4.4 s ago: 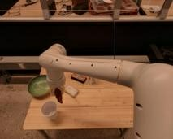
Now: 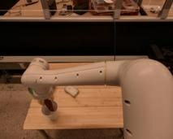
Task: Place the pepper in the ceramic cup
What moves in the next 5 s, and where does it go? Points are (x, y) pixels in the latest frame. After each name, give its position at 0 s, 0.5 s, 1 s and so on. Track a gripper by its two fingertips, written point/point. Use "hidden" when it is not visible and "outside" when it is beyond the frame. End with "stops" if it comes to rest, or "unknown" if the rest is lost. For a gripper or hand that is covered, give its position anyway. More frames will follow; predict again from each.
dark red pepper: (49, 105) (49, 106) (50, 107) (50, 108) (50, 109) (51, 109) (50, 109) (49, 109) (49, 108) (48, 109) (48, 107)
robot's right gripper: (50, 102)/(42, 105) (46, 105)/(45, 106) (46, 107)/(44, 107) (46, 108)/(45, 108) (48, 108)/(45, 110) (54, 106)/(38, 113) (50, 107)/(40, 111) (52, 104)/(39, 111) (50, 105)/(42, 110) (55, 102)/(35, 113) (56, 102)/(34, 114)

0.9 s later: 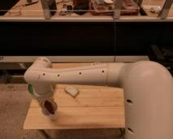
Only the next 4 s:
robot's right gripper: (46, 107)/(44, 107) (46, 107)/(45, 108) (48, 108)/(46, 109) (53, 107)/(40, 112) (51, 106)/(40, 110) (52, 105)/(39, 111) (50, 106)/(42, 110) (54, 103)/(37, 113) (56, 102)/(34, 113)

